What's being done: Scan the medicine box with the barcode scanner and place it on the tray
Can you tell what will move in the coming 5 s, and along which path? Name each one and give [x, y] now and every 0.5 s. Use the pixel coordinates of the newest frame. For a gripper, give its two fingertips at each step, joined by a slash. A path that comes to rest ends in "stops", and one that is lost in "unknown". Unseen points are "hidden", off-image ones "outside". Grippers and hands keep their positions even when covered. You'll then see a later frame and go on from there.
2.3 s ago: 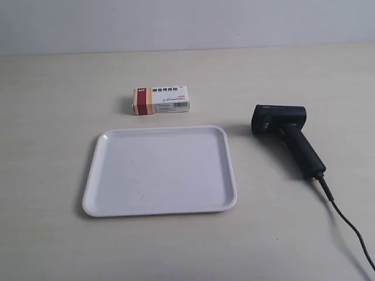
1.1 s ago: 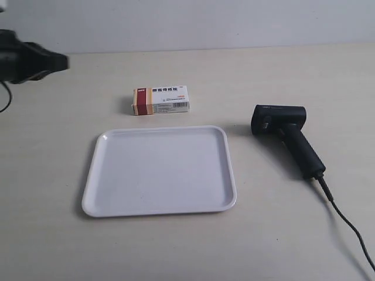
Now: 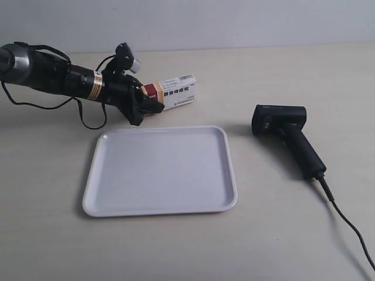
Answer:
white and red medicine box: [169, 94] [166, 102] [163, 112] [158, 126] [146, 127] [140, 131] [140, 131] [142, 129] [144, 135] [148, 144] [148, 144]
black barcode scanner: [289, 137] [289, 137] [289, 137] [289, 137] [297, 139] [294, 139] [290, 137] [290, 141] [290, 146] stops
robot's left gripper: [159, 98]/[164, 108] [166, 85]/[168, 102] [141, 115]/[144, 134] [139, 123]/[141, 142] [129, 128]/[130, 146] [129, 130]/[130, 148] [127, 130]/[129, 148] [132, 132]/[137, 147] [136, 148]/[142, 161] [121, 136]/[143, 170] [103, 84]/[127, 124]
robot's right gripper: outside [366, 131]/outside [270, 125]/[321, 121] [274, 137]/[301, 129] [287, 129]/[317, 118] [271, 141]/[300, 127] [271, 137]/[300, 123] [279, 134]/[309, 125] [273, 146]/[302, 140] [268, 148]/[307, 141] [286, 78]/[332, 65]

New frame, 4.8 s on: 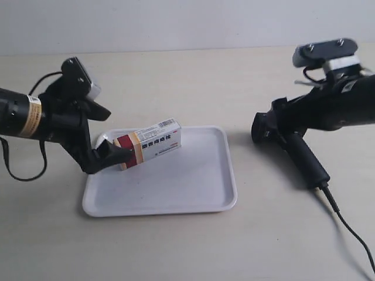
robot's left gripper: [110, 119]/[132, 158] [87, 83]/[89, 85] outside outside outside outside stops
robot's right gripper: [267, 122]/[315, 114] outside outside outside outside outside outside outside outside outside outside

